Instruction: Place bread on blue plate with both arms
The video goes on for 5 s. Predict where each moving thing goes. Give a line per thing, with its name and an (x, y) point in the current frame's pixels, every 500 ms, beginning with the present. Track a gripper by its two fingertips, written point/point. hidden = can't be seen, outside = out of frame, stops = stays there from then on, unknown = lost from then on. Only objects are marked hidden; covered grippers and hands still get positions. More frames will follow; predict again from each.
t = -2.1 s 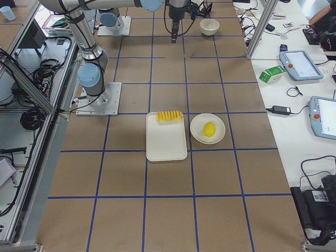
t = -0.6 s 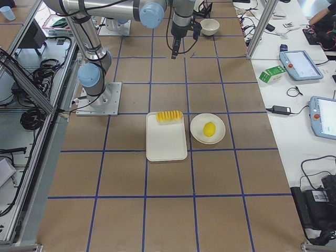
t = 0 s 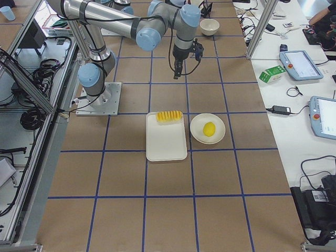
ridged yellow bread: (170, 116) (170, 116) (170, 116) (170, 116) (170, 116) (170, 116) (170, 116) (172, 112) (177, 98) (183, 85) (187, 70)
blue plate: (177, 1) (177, 1) (177, 1) (177, 1) (177, 1) hidden hidden (166, 8) (171, 25) (175, 42) (178, 54)
robot's left gripper: outside outside outside outside outside outside outside (166, 5)/(166, 5) (175, 25)/(175, 25) (174, 39)/(174, 39) (173, 45)/(173, 45)
robot's right gripper: (177, 70)/(177, 82) (177, 83)/(180, 96) (177, 100)/(179, 113) (176, 106)/(178, 119) (172, 110)/(173, 122) (170, 112)/(171, 121) (171, 116)/(171, 118) (174, 109)/(174, 111) (181, 93)/(181, 94) (186, 81)/(186, 82) (190, 70)/(190, 72)

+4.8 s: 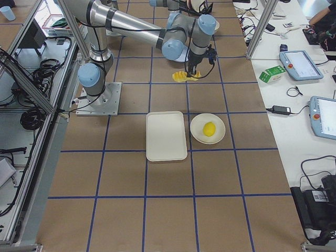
ridged yellow bread: (186, 76) (188, 57) (184, 53) (180, 50) (177, 52) (175, 54) stops
robot's left gripper: (173, 44)/(173, 44) (175, 40)/(177, 41) (178, 20)/(182, 25) outside/(178, 2) outside outside outside outside outside stops
robot's right gripper: (188, 76)/(188, 77) (190, 57)/(190, 58) (184, 48)/(184, 49) (180, 48)/(181, 48) (179, 52)/(179, 53) (177, 53)/(177, 55) (178, 47)/(178, 56) (183, 43)/(182, 52) (180, 42)/(179, 52) (177, 40)/(175, 50) (176, 39)/(174, 49)

